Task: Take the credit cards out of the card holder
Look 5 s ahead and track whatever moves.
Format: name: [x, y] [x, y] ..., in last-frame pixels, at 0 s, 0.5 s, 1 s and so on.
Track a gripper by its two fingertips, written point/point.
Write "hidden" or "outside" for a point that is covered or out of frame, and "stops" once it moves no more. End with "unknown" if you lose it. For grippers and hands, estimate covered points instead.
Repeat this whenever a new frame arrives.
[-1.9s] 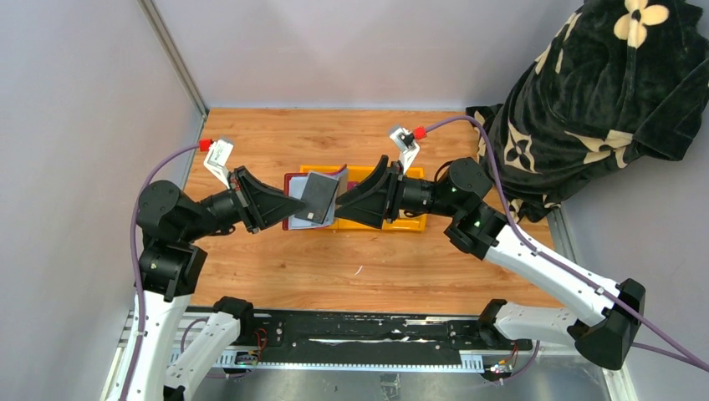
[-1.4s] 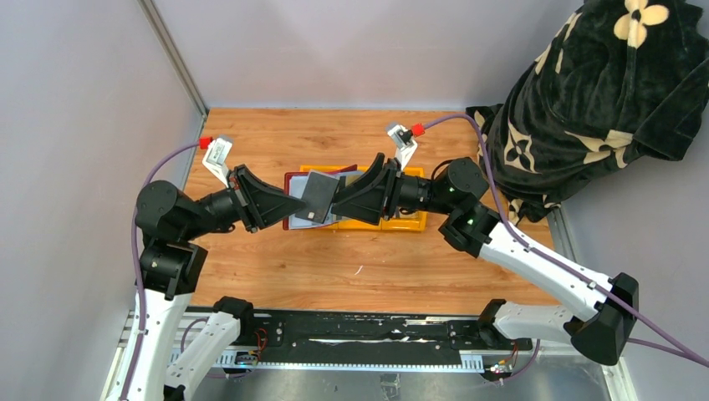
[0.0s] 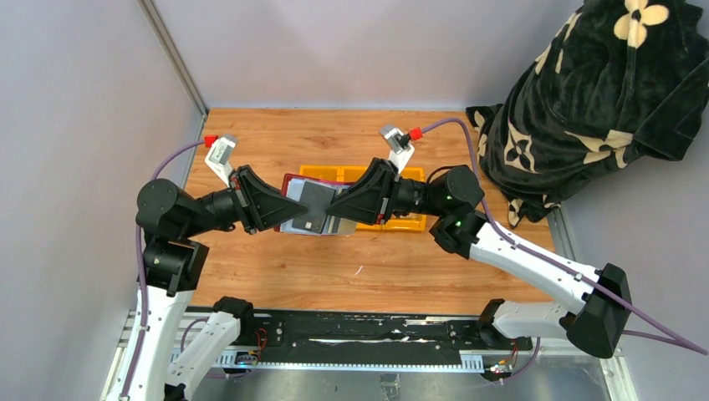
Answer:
black credit card: [314, 207] [314, 209] [315, 209] [314, 204] [314, 202] [312, 203] [311, 202] [311, 213] [314, 221] stops
robot's right gripper: [326, 208]/[325, 205] [327, 205]/[327, 205] [333, 208]/[333, 208] [338, 212]/[330, 202] [335, 219]/[329, 208] [330, 214]/[324, 207] [328, 210]/[322, 204] [319, 207]/[314, 202] [322, 211]/[317, 207] [324, 223]/[319, 219] [327, 223]/[324, 221]

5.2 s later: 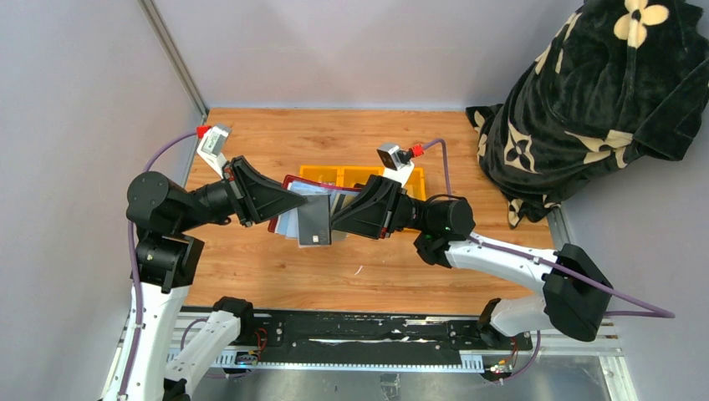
robot's right gripper: [332, 223]/[329, 221] [321, 223]/[314, 218] [312, 210]/[312, 210] [316, 209]/[316, 209] [322, 212]/[320, 210] [322, 211]/[322, 211] [326, 214]/[326, 214] [327, 215]/[327, 215] [325, 212]/[325, 212] [315, 210]/[315, 210] [314, 211]/[312, 209]

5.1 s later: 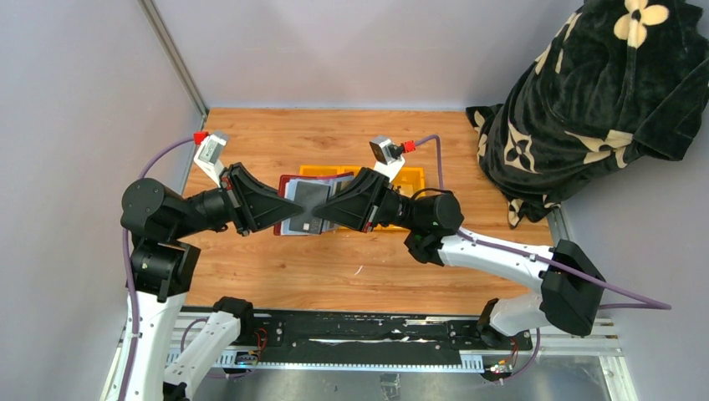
black credit card: [309, 208] [309, 209] [335, 213] [354, 202] [364, 190] [363, 191] [362, 193] [362, 197] [361, 200] [361, 200] hidden
gold credit card with black stripe: [341, 206] [340, 207] [343, 209] [336, 198] [326, 195] [330, 198] [335, 200] [338, 200] [341, 199] [339, 199] [329, 205]
robot's left gripper: [303, 203]/[303, 203] [302, 204]/[302, 204] [302, 202]/[302, 203] [295, 197]/[295, 197] [288, 196]/[289, 196] [289, 201]/[290, 202] [290, 202]/[290, 203] [290, 200]/[290, 200] [289, 197]/[289, 198] [290, 193]/[290, 202] [281, 187]/[295, 225]
robot's right gripper: [313, 211]/[312, 210] [317, 211]/[317, 211] [328, 213]/[328, 213] [359, 203]/[359, 203] [373, 183]/[373, 183] [360, 189]/[360, 189] [355, 192]/[365, 191] [384, 171]/[395, 163] [373, 221]/[359, 191] [342, 205]/[342, 204] [341, 212]/[341, 212]

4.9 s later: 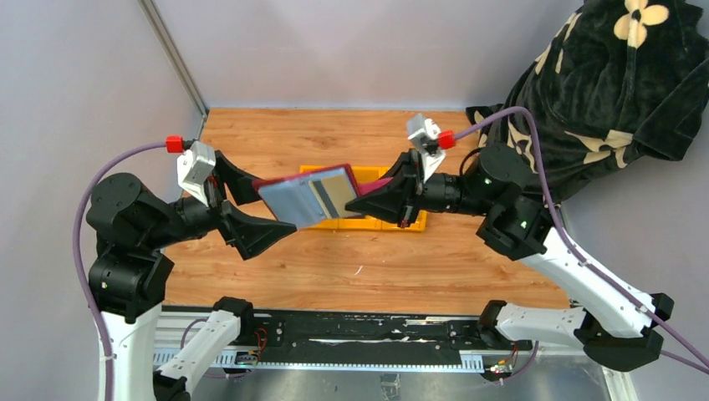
red card holder with clear sleeves: [308, 197] [305, 242] [299, 256] [306, 237] [312, 229] [323, 228] [324, 253] [325, 251] [330, 244] [327, 237] [324, 220]
gold credit card with black stripe: [331, 197] [319, 235] [305, 247] [308, 224] [310, 214] [311, 215] [308, 250] [310, 247] [310, 240] [309, 237] [307, 222]
robot's left gripper: [282, 187]/[296, 223] [297, 211]/[306, 243] [306, 243]/[307, 245] [310, 223]/[310, 224] [307, 211]/[308, 215] [310, 223]/[314, 236] [314, 244]/[314, 247] [313, 243]/[313, 244] [313, 232]/[314, 241] [315, 245]/[315, 246] [313, 223]/[313, 223]
robot's right gripper: [343, 200]/[343, 200] [333, 249]/[333, 249] [317, 248]/[317, 244] [322, 239]/[322, 223] [315, 215]/[315, 215] [319, 216]/[319, 216] [314, 248]/[314, 248] [333, 250]/[330, 239] [329, 237]/[329, 237] [330, 240]/[329, 233] [362, 203]/[369, 186]

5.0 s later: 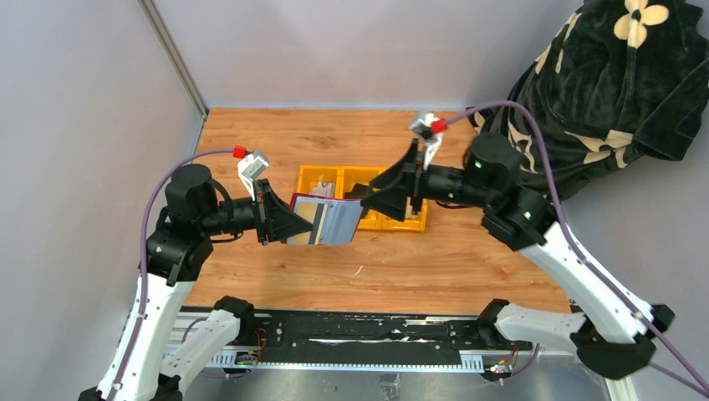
gold credit card with black stripe: [307, 223] [308, 217] [308, 213] [307, 212] [309, 215] [319, 219] [318, 219] [323, 220] [324, 217] [363, 209] [394, 201]
robot's right gripper: [360, 202]/[367, 185] [337, 219]/[338, 213] [326, 219]/[325, 213] [318, 214]/[315, 211] [316, 212]/[316, 212] [328, 217]/[326, 216] [327, 217]/[327, 217] [334, 220]/[333, 219] [324, 218]/[324, 218] [360, 211]/[360, 211] [410, 187]/[410, 187]

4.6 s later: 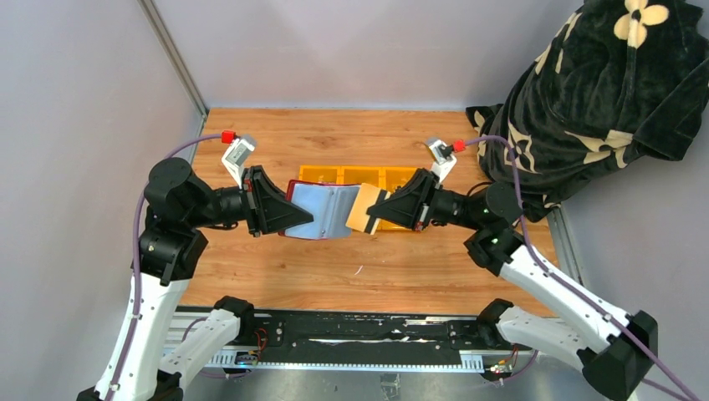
red card holder with clear sleeves: [322, 210] [322, 211] [322, 212] [320, 213] [316, 219] [312, 223] [311, 229] stops
gold credit card with black stripe: [368, 208] [397, 200] [408, 196] [407, 204] [403, 204] hidden hidden [403, 204] [403, 204] hidden hidden
robot's left gripper: [313, 214]/[313, 215] [312, 215]/[312, 216] [311, 216]/[311, 217] [309, 217]/[309, 219] [302, 226]/[302, 229] [294, 229]/[294, 231] stops
robot's right gripper: [368, 208]/[368, 208] [412, 192]/[412, 192] [409, 185]/[409, 185] [400, 195]/[406, 195] [380, 169]/[392, 163] [348, 244]/[347, 222] [341, 225]/[344, 211] [354, 255]/[351, 232] [352, 240]/[350, 230] [346, 230]/[346, 228] [334, 241]/[331, 220]

